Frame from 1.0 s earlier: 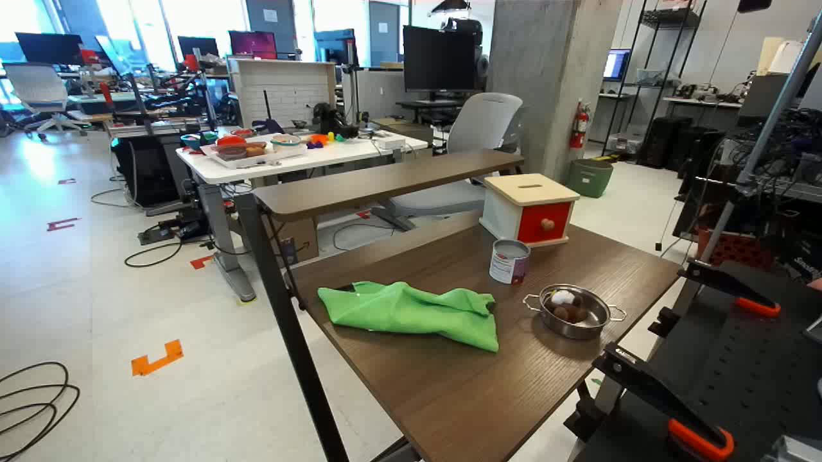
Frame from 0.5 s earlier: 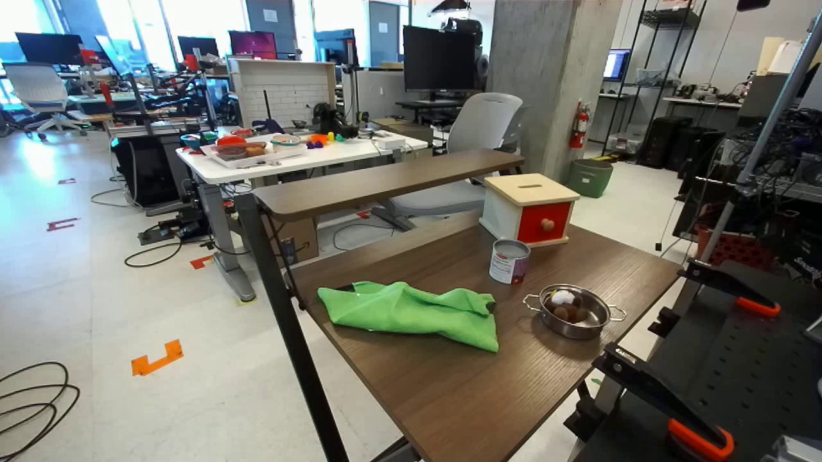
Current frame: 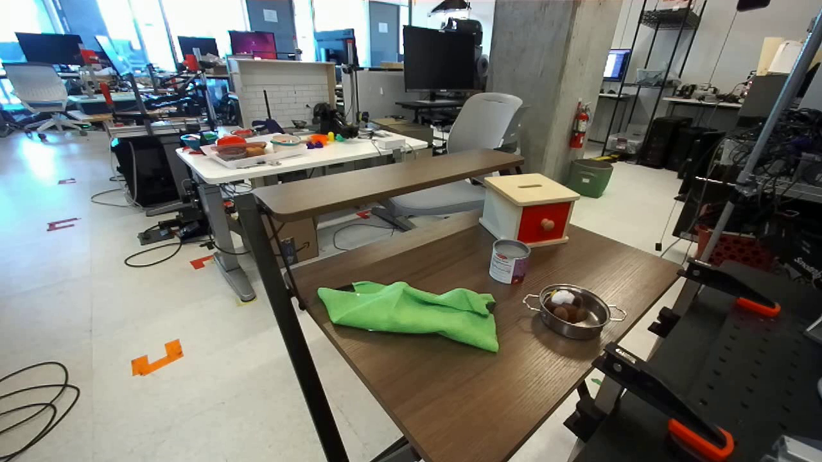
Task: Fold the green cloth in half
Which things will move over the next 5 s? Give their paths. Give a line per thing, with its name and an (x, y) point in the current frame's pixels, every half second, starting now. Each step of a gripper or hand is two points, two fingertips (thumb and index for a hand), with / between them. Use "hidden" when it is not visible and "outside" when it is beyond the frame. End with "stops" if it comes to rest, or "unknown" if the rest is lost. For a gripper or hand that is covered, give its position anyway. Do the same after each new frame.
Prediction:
green cloth: (414, 312) (414, 312) (414, 312) (414, 312) (414, 312) (414, 312) (414, 312) (413, 312) (411, 312) (411, 308) (419, 296)
human hand: outside outside outside outside (819, 159)/(804, 158) (815, 182)/(796, 180) (804, 197)/(781, 198) (798, 201)/(774, 205) (805, 190)/(780, 195) outside outside
gripper: (753, 7)/outside (753, 7)/outside (716, 21)/outside (553, 131)/(482, 111) (450, 221)/(384, 214) (409, 245)/(351, 245) (381, 268)/(325, 268) (367, 288)/(318, 292) (345, 290)/(329, 291) (335, 275)/(334, 276) (370, 233)/(368, 233)

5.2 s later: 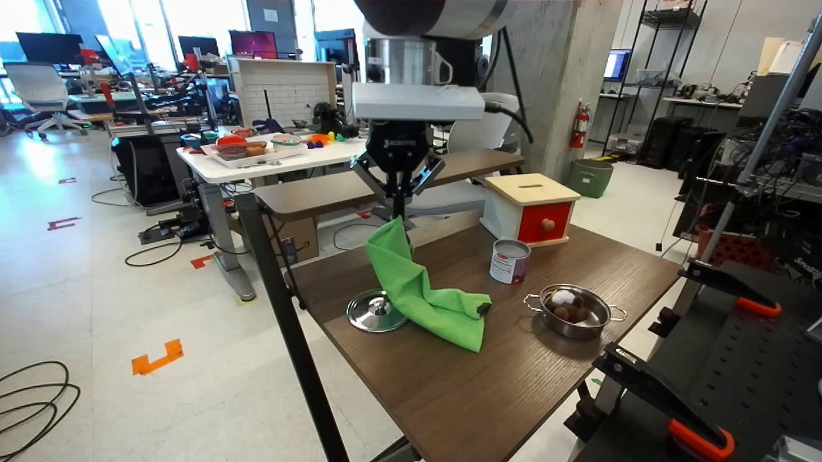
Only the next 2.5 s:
green cloth: (423, 291) (469, 290) (528, 312) (529, 327) (505, 327) (487, 318)
small steel pot: (574, 312) (574, 312) (576, 313) (564, 309) (535, 308) (528, 306)
brown and white plush toy: (568, 307) (568, 307) hidden hidden (524, 304) (522, 301)
gripper: (398, 219)/(397, 219) (496, 223)/(494, 224) (607, 295)/(606, 296) (604, 316)/(601, 317) (584, 286)/(548, 295) (572, 238)/(512, 245)

